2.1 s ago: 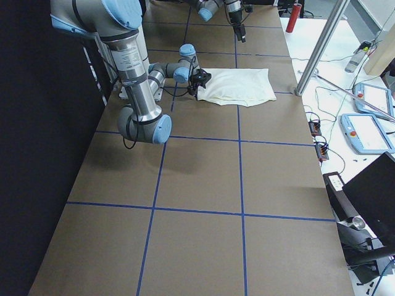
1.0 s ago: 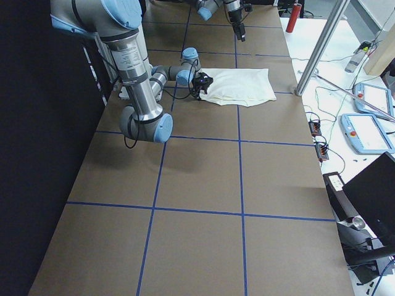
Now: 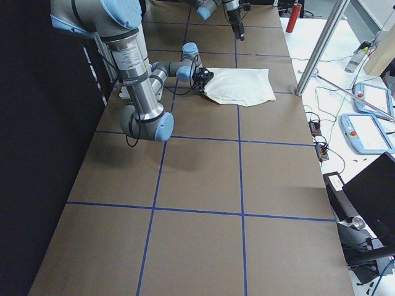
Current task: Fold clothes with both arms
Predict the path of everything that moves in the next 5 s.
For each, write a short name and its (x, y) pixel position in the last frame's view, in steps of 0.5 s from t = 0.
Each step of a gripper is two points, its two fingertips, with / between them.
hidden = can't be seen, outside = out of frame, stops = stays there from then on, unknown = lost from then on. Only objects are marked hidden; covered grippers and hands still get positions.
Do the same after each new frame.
cream white shirt: (237, 86) (232, 87) (228, 88) (226, 89) (226, 89) (226, 89) (226, 89) (226, 89) (223, 89) (219, 89) (214, 89)
robot's left gripper: (239, 40)/(243, 42) (226, 45)/(230, 46) (214, 52)/(218, 53) (206, 55)/(211, 58) (198, 60)/(203, 63) (190, 65)/(195, 69) (187, 68)/(191, 72) (187, 71)/(189, 72) (188, 70)/(188, 71) (184, 60)/(184, 60) (185, 55)/(185, 55)
robot's right gripper: (204, 92)/(203, 93) (195, 90)/(194, 91) (191, 90)/(190, 91) (191, 90)/(190, 90) (191, 89)/(190, 90) (191, 90)/(190, 91) (191, 89)/(190, 90) (191, 89)/(190, 90) (191, 89)/(190, 90) (180, 91)/(180, 92) (185, 85)/(184, 85)

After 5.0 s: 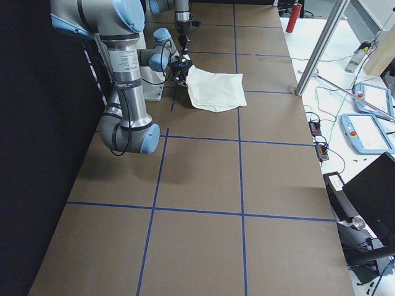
cream white shirt: (214, 89) (219, 91) (223, 91) (227, 91) (231, 91) stops
robot's left gripper: (186, 55)/(186, 55) (209, 59)/(209, 59) (232, 60)/(232, 60) (242, 63)/(242, 63) (249, 64)/(250, 64) (256, 58)/(259, 60) (252, 54)/(254, 55) (246, 55)/(247, 56) (241, 62)/(241, 62) (234, 67)/(234, 67) (225, 74)/(225, 74)
robot's right gripper: (186, 84)/(185, 85) (210, 85)/(210, 86) (229, 87)/(228, 88) (237, 93)/(237, 94) (245, 96)/(244, 96) (250, 96)/(248, 98) (249, 97)/(249, 97) (251, 90)/(251, 90) (249, 91)/(249, 91) (235, 90)/(235, 90) (231, 94)/(231, 94)

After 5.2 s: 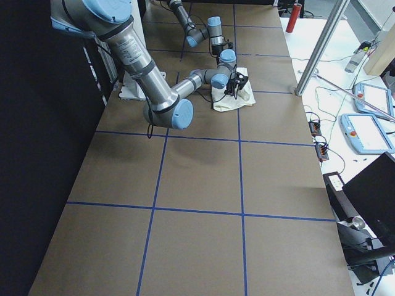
robot's left gripper: (222, 75)/(222, 75) (212, 75)/(212, 75) (205, 67)/(205, 67) (214, 67)/(214, 67) (215, 74)/(215, 74) (216, 75)/(216, 75) (226, 66)/(226, 66) (234, 43)/(234, 43) (243, 10)/(243, 10) outside outside
robot's right gripper: (232, 95)/(232, 95) (234, 97)/(234, 97) (238, 97)/(238, 97) (239, 97)/(239, 97) (240, 98)/(240, 98) (242, 98)/(242, 98) (246, 103)/(246, 103) (252, 118)/(252, 118) (255, 157)/(255, 157) (238, 192)/(238, 192) (218, 190)/(218, 194)

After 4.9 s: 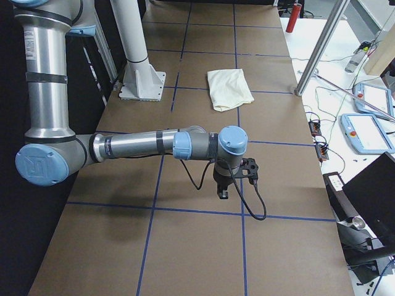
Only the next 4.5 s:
robot's right gripper: (220, 193)/(220, 193) (216, 185)/(217, 199) (214, 183)/(215, 204) (214, 184)/(216, 205) (214, 184)/(216, 205) (218, 183)/(220, 204) stops

